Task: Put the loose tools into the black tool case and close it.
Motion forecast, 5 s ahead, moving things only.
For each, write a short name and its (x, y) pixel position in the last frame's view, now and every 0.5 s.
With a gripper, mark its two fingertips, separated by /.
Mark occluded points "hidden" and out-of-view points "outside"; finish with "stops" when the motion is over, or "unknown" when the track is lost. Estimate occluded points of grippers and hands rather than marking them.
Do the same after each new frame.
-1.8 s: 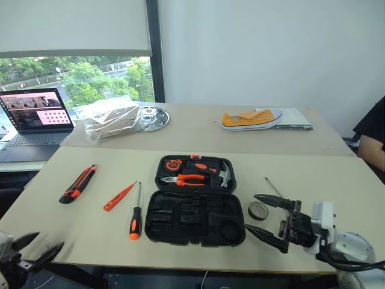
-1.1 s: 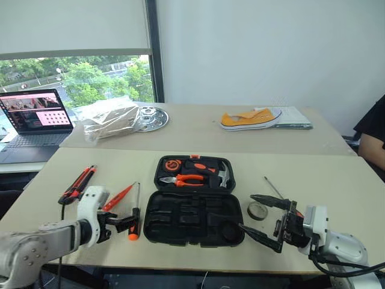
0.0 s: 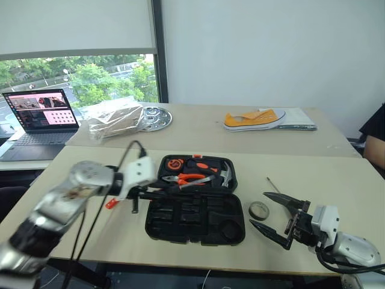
black and orange flathead screwdriver: (176, 187) (182, 198) (186, 195) (188, 194) (190, 196) (192, 197) (191, 197) (189, 196) stops
black and orange Phillips screwdriver: (292, 208) (292, 208) (294, 208) (296, 209) (297, 210) (298, 211) (298, 210) (297, 210) (276, 208) (241, 206) (206, 204)
orange and black utility knife: (82, 184) (81, 183) (85, 181) (87, 181) (88, 181) (90, 181) (88, 181) (86, 182) (84, 182) stops
roll of black tape: (259, 211) (259, 210) (262, 211) (263, 211) (265, 212) (266, 214) (265, 213) stops
left gripper: (170, 188)/(169, 194) (182, 196)/(181, 201) (186, 193)/(184, 201) (187, 190)/(185, 196) (191, 193)/(190, 198) (194, 195)/(193, 199) (169, 199)/(171, 214) (144, 203)/(148, 229) (139, 204)/(144, 233) (137, 208)/(143, 236) (135, 211)/(142, 240)
right gripper: (263, 193)/(249, 219) (267, 197)/(252, 223) (266, 200)/(250, 225) (264, 202)/(247, 228) (265, 205)/(248, 230) (266, 208)/(249, 232) (284, 208)/(267, 224) (302, 208)/(285, 217) (283, 207)/(273, 214) (247, 203)/(243, 211) (212, 199)/(212, 209)

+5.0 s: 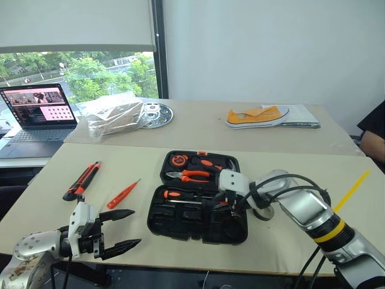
black and orange Phillips screwdriver: (206, 204) (211, 205) (212, 206) (210, 206) (209, 206) (211, 206) (211, 206) (211, 206) stops
orange voltage tester pen: (123, 195) (123, 195) (121, 196) (118, 197) (117, 197) (119, 196) (120, 196) (122, 195) (143, 200) (172, 206) (180, 207)
left gripper: (135, 211)/(142, 240) (135, 210)/(142, 239) (136, 209)/(143, 237) (137, 208)/(144, 236) (118, 210)/(130, 234) (82, 213)/(100, 229) (99, 202)/(113, 213) (116, 191)/(125, 197) (141, 196)/(143, 203) (169, 202)/(167, 210) (176, 202)/(174, 212)
right gripper: (212, 199)/(212, 209) (217, 199)/(215, 210) (218, 194)/(216, 206) (210, 196)/(208, 204) (208, 193)/(207, 199) (230, 182)/(224, 198) (238, 185)/(229, 207) (245, 188)/(234, 216) (248, 190)/(238, 218) (251, 191)/(241, 220) (251, 192)/(240, 220)

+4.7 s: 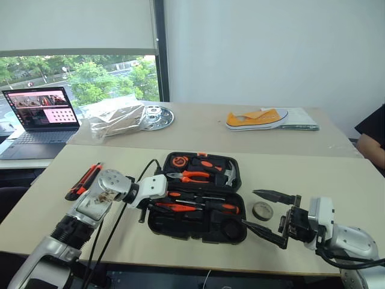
orange and black utility knife: (84, 182) (87, 181) (82, 183) (83, 182) (82, 183) (81, 183) (87, 180) (88, 184) (125, 188) (166, 210) (181, 219)
left gripper: (175, 203)/(173, 212) (177, 202)/(175, 213) (182, 207)/(179, 210) (181, 205)/(178, 209) (176, 202)/(173, 207) (133, 201)/(139, 209) (42, 220)/(65, 225) (92, 177)/(91, 187) (129, 181)/(129, 195) (170, 202)/(169, 220) (185, 211)/(183, 227)
right gripper: (252, 191)/(241, 220) (250, 193)/(239, 220) (250, 193)/(239, 220) (249, 192)/(238, 220) (249, 192)/(238, 219) (248, 190)/(237, 218) (243, 189)/(232, 217) (235, 181)/(223, 208) (241, 183)/(229, 209) (247, 187)/(235, 214) (249, 188)/(236, 214)

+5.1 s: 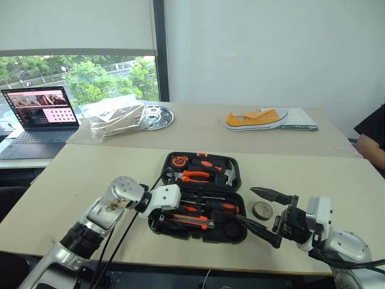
roll of black tape: (262, 211) (262, 211) (262, 211) (262, 211) (261, 211) (261, 211) (262, 211) (262, 211) (260, 216) (236, 219) (233, 227)
left gripper: (188, 213)/(185, 228) (192, 216)/(190, 230) (193, 224)/(191, 229) (203, 215)/(200, 221) (202, 215)/(196, 221) (187, 208)/(182, 218) (155, 200)/(154, 222) (144, 206)/(143, 237) (150, 207)/(149, 240) (150, 209)/(149, 241) (151, 199)/(150, 223)
right gripper: (250, 188)/(236, 214) (247, 188)/(233, 215) (247, 187)/(233, 213) (247, 187)/(233, 212) (247, 187)/(233, 212) (262, 195)/(247, 219) (286, 209)/(272, 233) (280, 214)/(271, 234) (257, 218)/(254, 225) (236, 225)/(230, 234) (235, 218)/(232, 226)

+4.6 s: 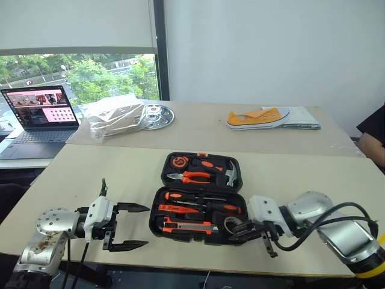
black and orange flathead screwdriver: (189, 197) (188, 197) (187, 197) (187, 198) (188, 202) (187, 205) (186, 205) (186, 205) hidden hidden hidden
orange voltage tester pen: (180, 209) (179, 209) (178, 209) (178, 211) (179, 216) (178, 218) (177, 218) (177, 219) hidden hidden hidden
orange and black utility knife: (187, 226) (186, 227) (185, 227) (185, 229) (186, 234) (186, 237) (186, 237) (185, 236) (186, 234) (186, 231) hidden
roll of black tape: (234, 225) (233, 227) (232, 229) (233, 232) (235, 236) (235, 238) (235, 239) (235, 237) (235, 233) (235, 229) hidden
black tool case: (200, 200) (199, 200) (198, 200) (198, 202) (199, 205) (198, 208) (198, 208) (198, 208) (199, 210) (199, 212) (198, 215)
left gripper: (151, 210)/(149, 242) (151, 196)/(150, 218) (151, 183)/(151, 193) (155, 180)/(156, 184) (160, 190)/(161, 194) (138, 188)/(146, 196) (153, 183)/(156, 188) (160, 183)/(160, 186) (156, 192)/(155, 194) (151, 200)/(150, 203) (150, 205)/(150, 207)
right gripper: (232, 229)/(229, 238) (236, 215)/(233, 222) (240, 201)/(238, 206) (240, 193)/(239, 197) (239, 193)/(238, 198) (253, 181)/(247, 191) (240, 183)/(237, 189) (234, 185)/(234, 190) (239, 188)/(240, 196) (243, 192)/(246, 202) (243, 203)/(242, 215)

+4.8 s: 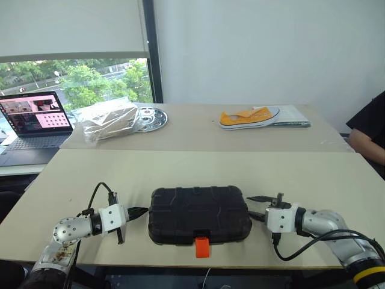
black tool case: (200, 216) (195, 215) (189, 213) (189, 208) (187, 207) stops
left gripper: (149, 208)/(149, 210) (152, 200)/(151, 202) (155, 191)/(154, 194) (156, 190)/(155, 192) (175, 184)/(174, 187) (183, 186)/(182, 189) stops
right gripper: (246, 198)/(244, 212) (239, 210)/(238, 219) (232, 223)/(232, 226) (232, 207)/(232, 209) (230, 228)/(230, 230) (218, 231)/(218, 234) (211, 228)/(211, 230) (222, 230)/(222, 232) (214, 225)/(214, 227) (208, 224)/(208, 226) (205, 220)/(205, 222)

